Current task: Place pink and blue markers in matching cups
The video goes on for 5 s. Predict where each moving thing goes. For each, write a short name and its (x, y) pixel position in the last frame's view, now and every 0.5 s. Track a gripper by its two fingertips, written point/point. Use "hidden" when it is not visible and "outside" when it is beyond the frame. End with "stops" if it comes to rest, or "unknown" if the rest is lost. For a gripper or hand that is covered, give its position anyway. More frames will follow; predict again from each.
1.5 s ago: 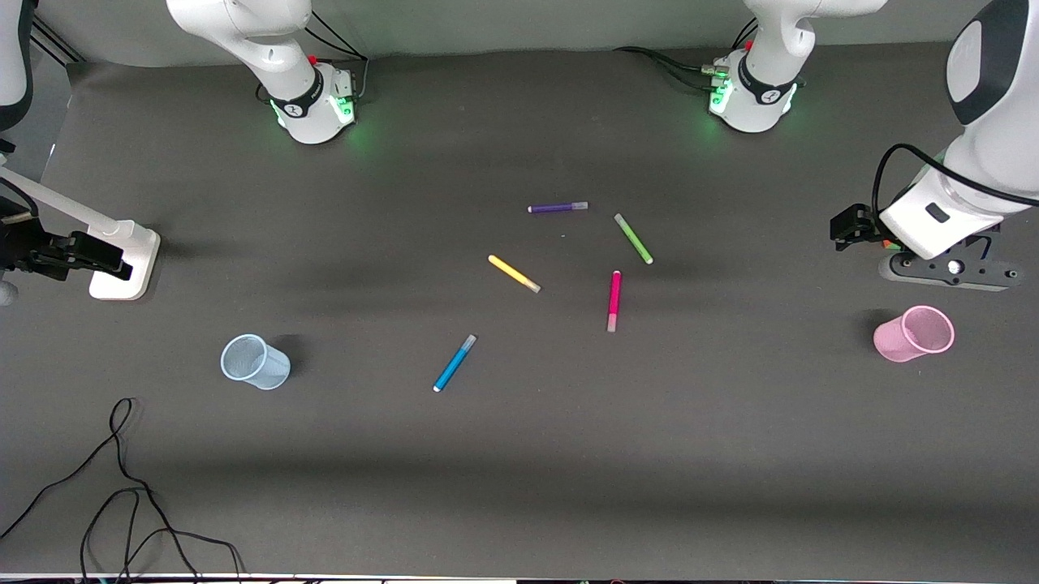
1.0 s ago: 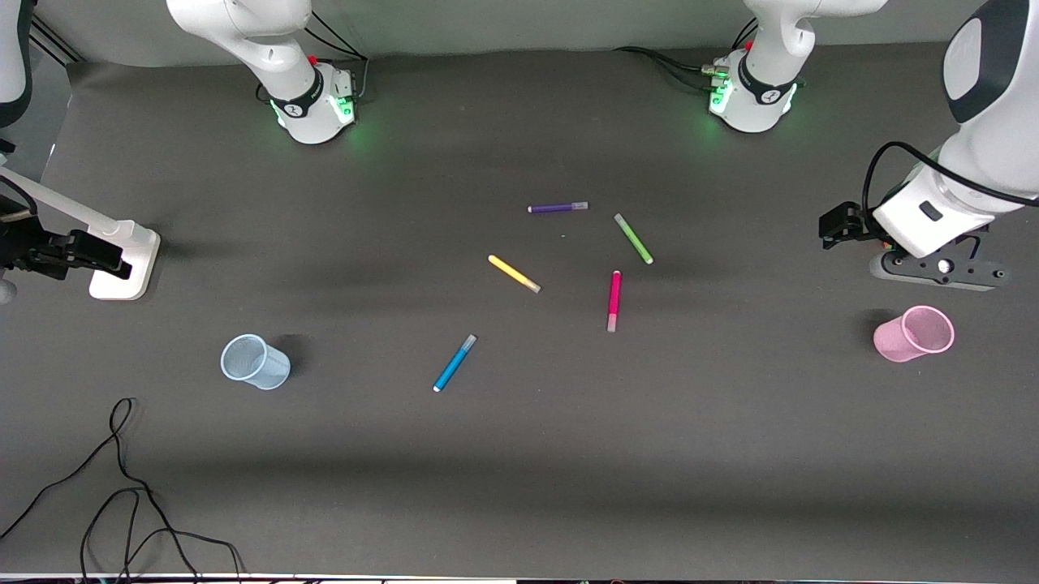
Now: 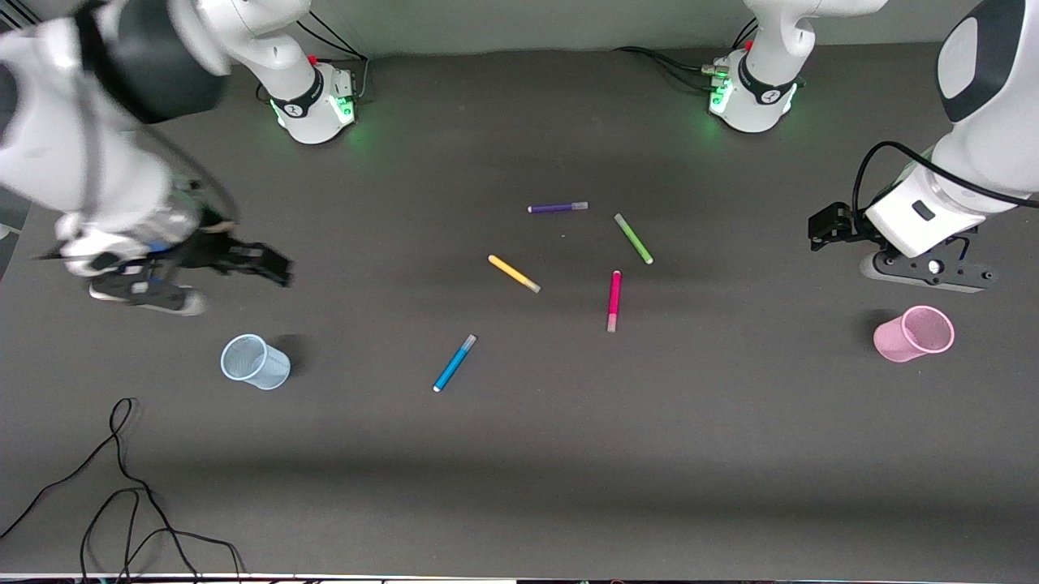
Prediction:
blue marker: (455, 363) (455, 363) (455, 363) (455, 363) (455, 363) (455, 363) (455, 363) (453, 363) (451, 363) (450, 363) (431, 361)
pink marker: (614, 302) (614, 302) (614, 302) (614, 302) hidden hidden hidden hidden hidden hidden (807, 229)
robot's left gripper: (816, 245)/(879, 253) (802, 238)/(863, 247) (705, 262)/(759, 271) (645, 285)/(693, 296) (614, 298)/(658, 308) (601, 299)/(642, 307) (593, 300)/(632, 308) (606, 304)/(623, 307) (619, 307)/(627, 308) (687, 262)/(697, 263) (807, 226)/(817, 230)
robot's right gripper: (230, 271)/(285, 282) (385, 246)/(432, 272) (411, 250)/(452, 281) (420, 284)/(456, 316) (438, 313)/(471, 343) (446, 331)/(476, 358) (448, 335)/(476, 361) (456, 345)/(468, 356) (460, 349)/(465, 354) (460, 350)/(465, 355) (449, 343)/(455, 349)

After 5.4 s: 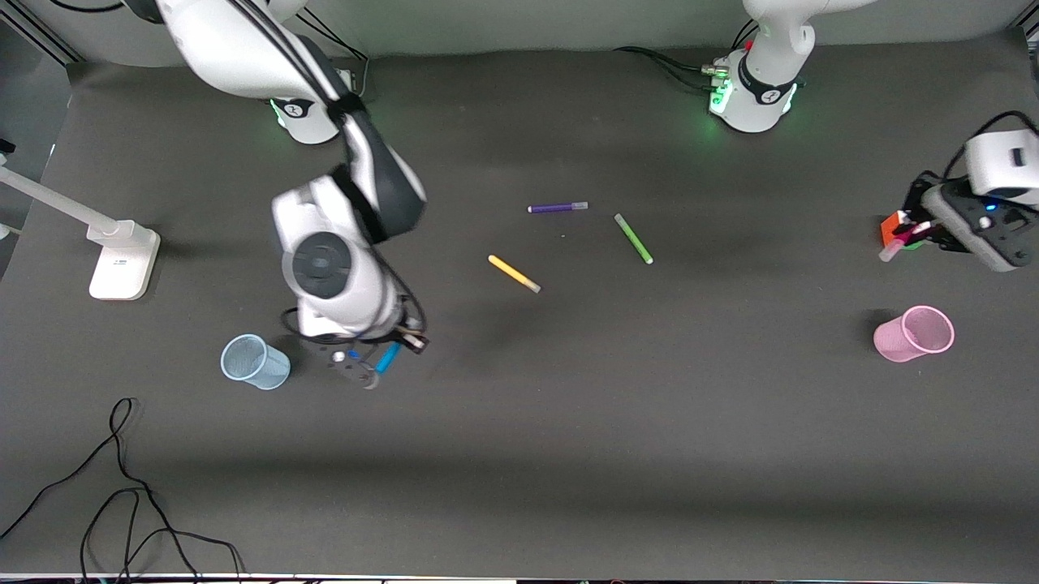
blue marker: (385, 360) (317, 350) (249, 339) (184, 329) (204, 323) (229, 326) (242, 334) (249, 346) (253, 357) stops
pink marker: (909, 238) (914, 266) (919, 293) (924, 320) (920, 324) (903, 333) stops
robot's left gripper: (895, 231)/(903, 240) (935, 268)/(941, 277) (921, 292)/(926, 300) (922, 309)/(927, 318) (920, 314)/(926, 323) (908, 303)/(929, 336) (935, 301)/(966, 346) (967, 269)/(1010, 317) (926, 241)/(983, 281) (864, 244)/(927, 270) (817, 233)/(882, 248)
robot's right gripper: (400, 335)/(407, 340) (288, 334)/(297, 337) (183, 333)/(193, 332) (178, 310)/(188, 308) (200, 301)/(208, 300) (221, 310)/(229, 310) (231, 315)/(238, 314) (216, 319)/(247, 316) (181, 331)/(226, 327) (133, 314)/(186, 317) (109, 286)/(163, 289)

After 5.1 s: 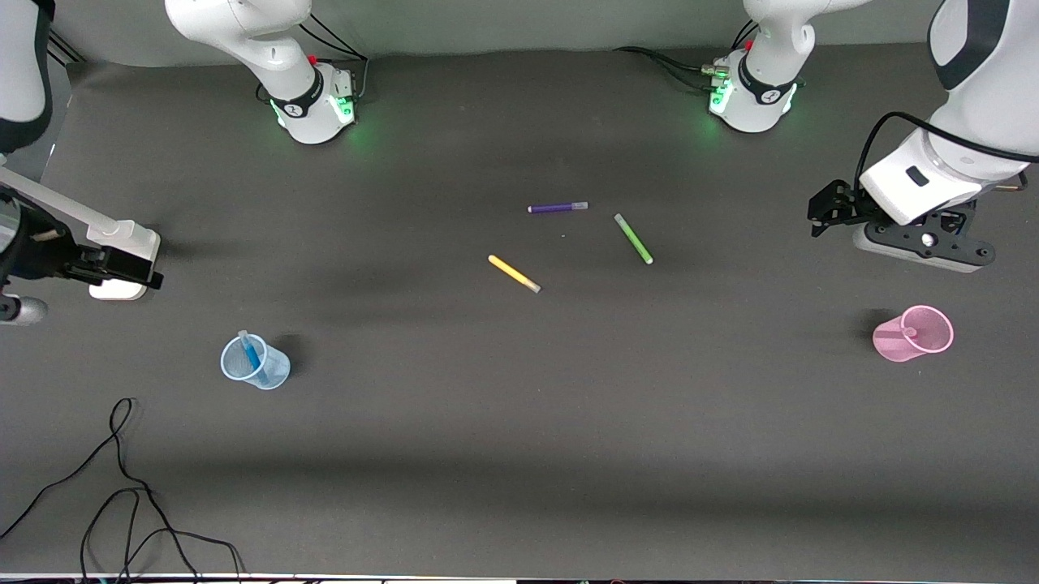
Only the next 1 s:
robot's right gripper: (105, 281)/(159, 284) (72, 268)/(128, 272) (74, 264)/(133, 267)

